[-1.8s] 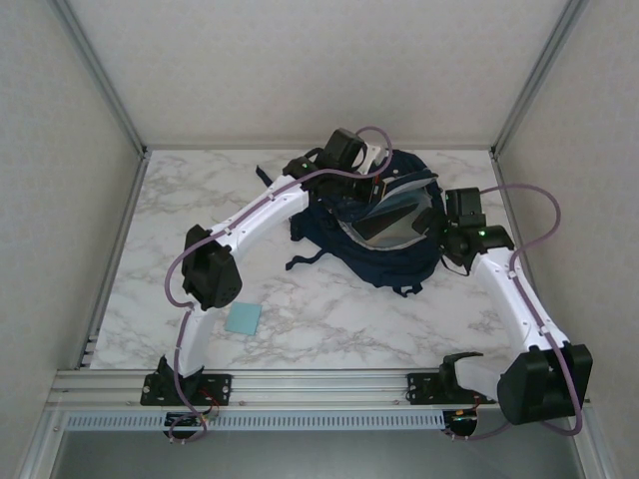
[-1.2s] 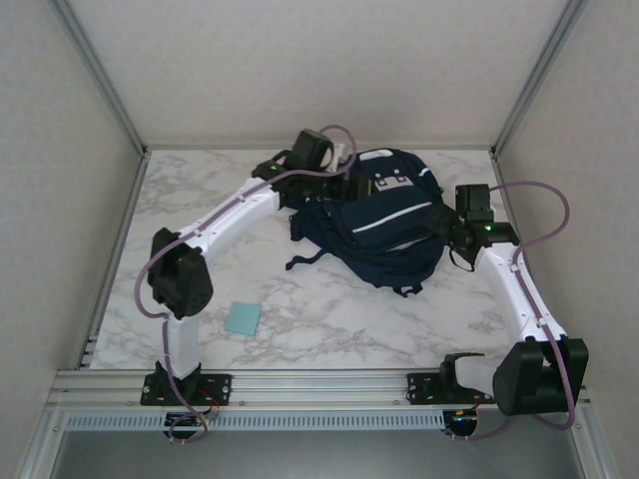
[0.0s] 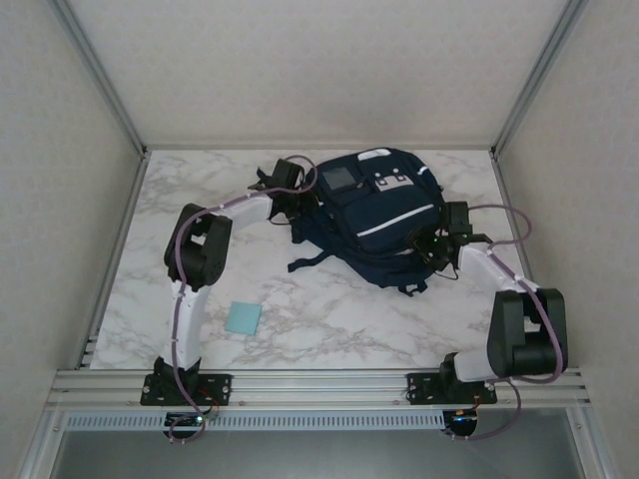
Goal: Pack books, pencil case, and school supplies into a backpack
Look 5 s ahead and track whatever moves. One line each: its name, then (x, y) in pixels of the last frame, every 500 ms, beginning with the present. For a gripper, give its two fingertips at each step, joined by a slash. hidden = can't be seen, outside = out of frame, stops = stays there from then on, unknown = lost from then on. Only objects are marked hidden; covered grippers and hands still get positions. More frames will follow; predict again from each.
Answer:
navy blue backpack: (372, 217) (381, 210) stops
left gripper: (318, 203)/(313, 210) (334, 216)/(323, 230) (321, 211)/(307, 228) (304, 205)/(288, 222) (298, 207)/(281, 225) (296, 208)/(279, 226) (296, 208)/(279, 226) (297, 208)/(279, 227) (298, 208)/(280, 227) (329, 218)/(310, 237) (324, 224)/(321, 229)
right gripper: (410, 237)/(419, 257) (422, 211)/(429, 225) (381, 211)/(386, 224) (335, 213)/(339, 226) (308, 205)/(313, 216) (307, 212)/(314, 222) (324, 230)/(334, 236) (340, 247)/(354, 251) (351, 249)/(365, 254) (346, 245)/(360, 250) (359, 249)/(372, 254)

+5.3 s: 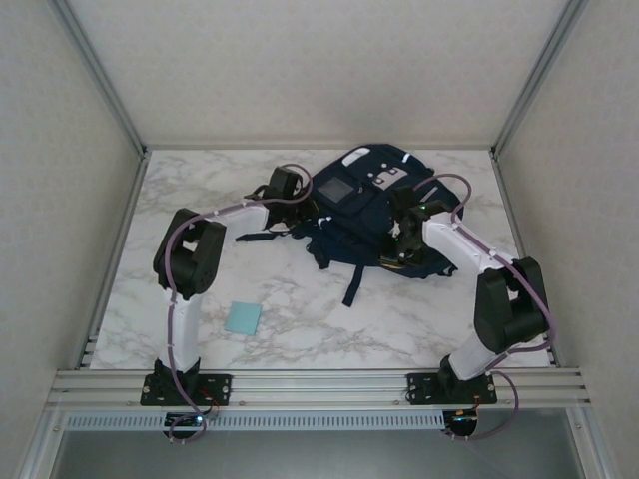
navy blue backpack: (379, 211) (380, 211) (380, 211) (378, 211) (377, 211) (369, 211) (356, 211) (343, 207) stops
left gripper: (318, 211)/(315, 217) (333, 214)/(320, 229) (351, 219)/(337, 237) (366, 225)/(357, 238) (363, 231)/(357, 239) (345, 229)/(340, 235) (318, 215)/(313, 221) (295, 190)/(284, 200) (310, 202)/(291, 221) (327, 239)/(321, 246) (323, 242)/(318, 249)
right gripper: (381, 259)/(386, 266) (379, 253)/(381, 263) (378, 249)/(378, 260) (380, 249)/(380, 261) (390, 255)/(392, 264) (403, 244)/(410, 252) (403, 228)/(412, 239) (373, 241)/(384, 255) (364, 248)/(375, 264) (365, 250)/(376, 268) (377, 247)/(385, 262)

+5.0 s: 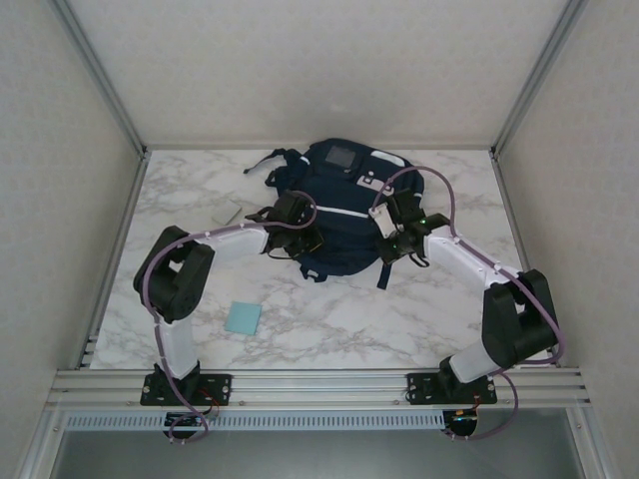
left gripper: (323, 242)/(318, 249) (318, 242)/(313, 247) (314, 242)/(309, 247) (309, 242)/(305, 247) (306, 242)/(302, 247) (308, 241)/(304, 246) (312, 239)/(309, 244) (313, 239)/(310, 244) (316, 240)/(313, 245) (317, 238)/(314, 243) (319, 230)/(318, 240)
right gripper: (377, 247)/(385, 262) (388, 231)/(397, 247) (395, 219)/(402, 234) (402, 207)/(406, 220) (401, 196)/(404, 210) (379, 198)/(379, 212) (368, 201)/(366, 214) (370, 198)/(369, 208) (357, 208)/(354, 219) (347, 216)/(344, 229) (363, 208)/(358, 222)

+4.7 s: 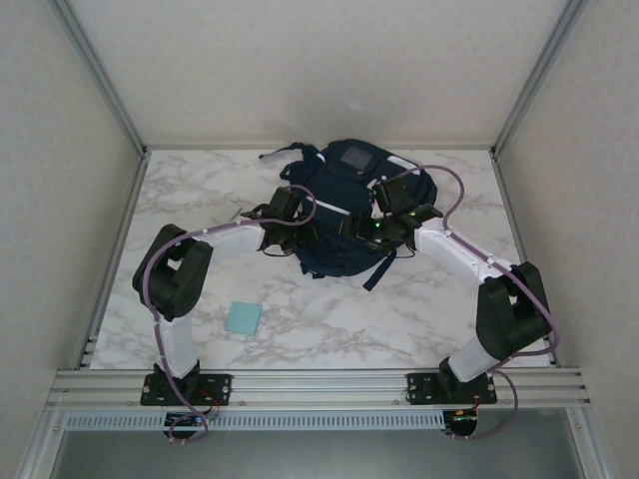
navy blue backpack: (354, 206) (354, 206) (354, 206) (359, 206) (364, 206) (367, 206) (367, 206) (363, 208) (359, 210) (356, 214) (354, 220)
left gripper: (318, 237)/(315, 242) (321, 225)/(319, 238) (348, 234)/(347, 249) (350, 235)/(349, 250) (352, 236)/(350, 251) (353, 240)/(350, 254) (353, 249)/(349, 259) (346, 246)/(342, 256) (338, 242)/(335, 252) (347, 243)/(342, 253) (365, 246)/(361, 257)
right gripper: (343, 220)/(340, 233) (375, 201)/(370, 216) (387, 205)/(384, 213) (385, 211)/(382, 219) (382, 218)/(379, 226) (380, 222)/(377, 230) (378, 224)/(375, 231) (380, 221)/(377, 229) (382, 219)/(380, 227) (383, 222)/(384, 233) (383, 228)/(391, 244)

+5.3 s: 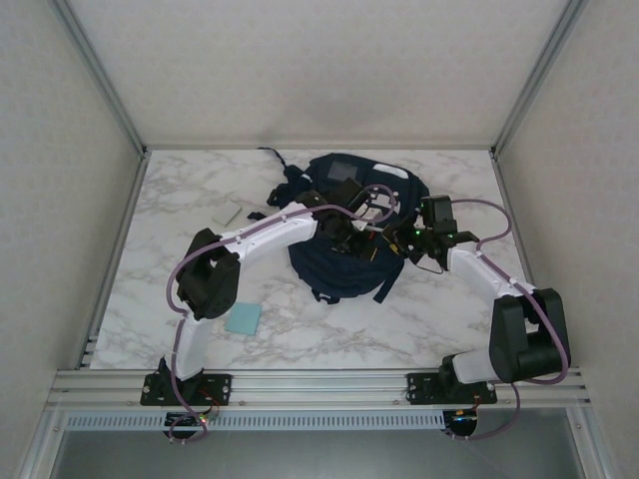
left gripper: (376, 249)/(371, 259) (354, 253)/(349, 262) (325, 242)/(321, 250) (332, 237)/(327, 247) (348, 230)/(343, 239) (346, 235)/(341, 244) (343, 241)/(338, 249) (334, 234)/(329, 241) (316, 209)/(308, 218) (292, 207)/(286, 217) (269, 205)/(264, 217)
right gripper: (383, 233)/(394, 250) (388, 233)/(390, 242) (393, 229)/(392, 237) (404, 203)/(402, 211) (402, 199)/(396, 211) (395, 222)/(397, 237) (388, 245)/(397, 262) (383, 241)/(395, 254) (371, 232)/(396, 258) (375, 233)/(399, 256) (379, 234)/(401, 254)

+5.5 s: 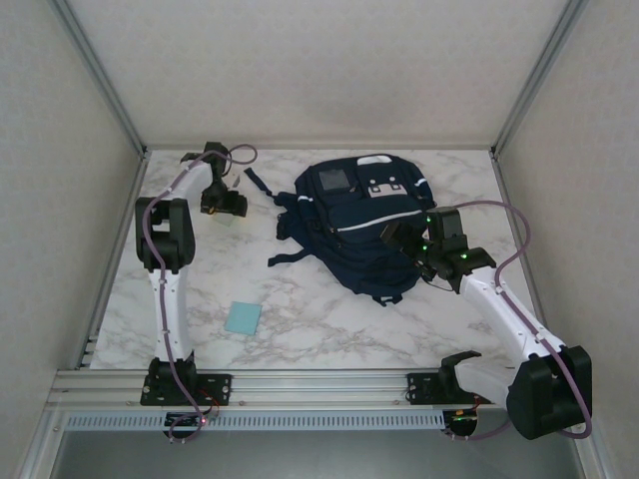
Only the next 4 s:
pale green sticky note pad: (226, 214) (237, 209) (247, 205) (255, 214) (260, 221) stops
left gripper: (246, 203)/(243, 217) (257, 199)/(253, 211) (267, 195)/(263, 205) (298, 197)/(293, 208) (297, 192)/(292, 206) (286, 201)/(269, 211) (277, 209)/(250, 216) stops
right gripper: (382, 235)/(403, 252) (384, 225)/(394, 241) (385, 215)/(384, 229) (376, 204)/(389, 221) (368, 199)/(393, 219) (371, 206)/(395, 225) (373, 213)/(397, 230) (373, 214)/(397, 231) (362, 216)/(387, 232)

